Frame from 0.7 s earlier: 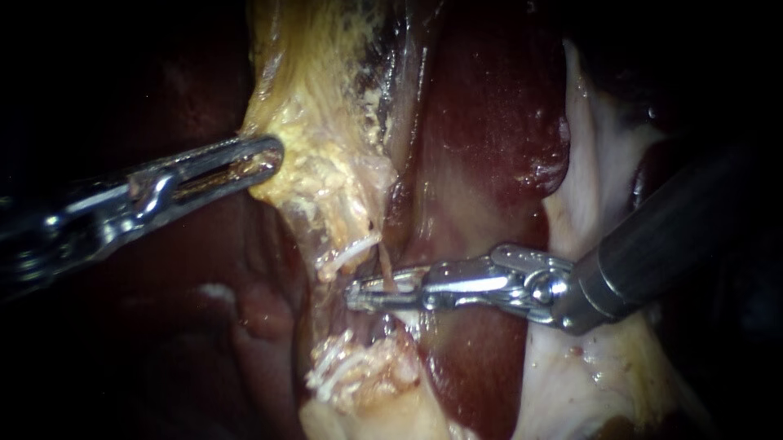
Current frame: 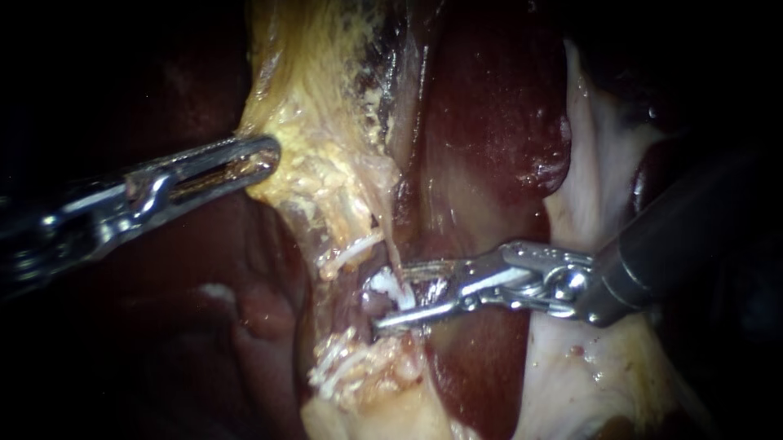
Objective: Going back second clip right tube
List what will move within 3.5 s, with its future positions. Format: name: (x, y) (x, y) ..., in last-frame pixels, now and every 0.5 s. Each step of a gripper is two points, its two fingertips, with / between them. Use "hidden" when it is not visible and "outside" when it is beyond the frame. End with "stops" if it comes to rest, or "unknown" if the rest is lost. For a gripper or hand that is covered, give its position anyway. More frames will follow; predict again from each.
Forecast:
white surgical clip: (393, 288) (380, 290) (367, 292) (382, 276) (383, 287) (388, 291) (394, 295) (399, 298)
yellowish gallbladder with ducts: (330, 123) (329, 123) (328, 123) (324, 120) (322, 120) (334, 120) (346, 120) (358, 120)
left gripper: (275, 147)/(273, 165) (276, 147)/(273, 165) (276, 148)/(274, 165) (266, 142)/(264, 160) (259, 144)/(257, 163) (283, 144)/(281, 162) (306, 144)/(304, 162) (329, 144)/(328, 161)
right gripper: (374, 271)/(373, 325) (360, 273)/(357, 328) (346, 275)/(341, 330) (366, 257)/(363, 308) (385, 254)/(385, 299) (413, 237)/(416, 293) (440, 220)/(447, 287) (467, 203)/(477, 281)

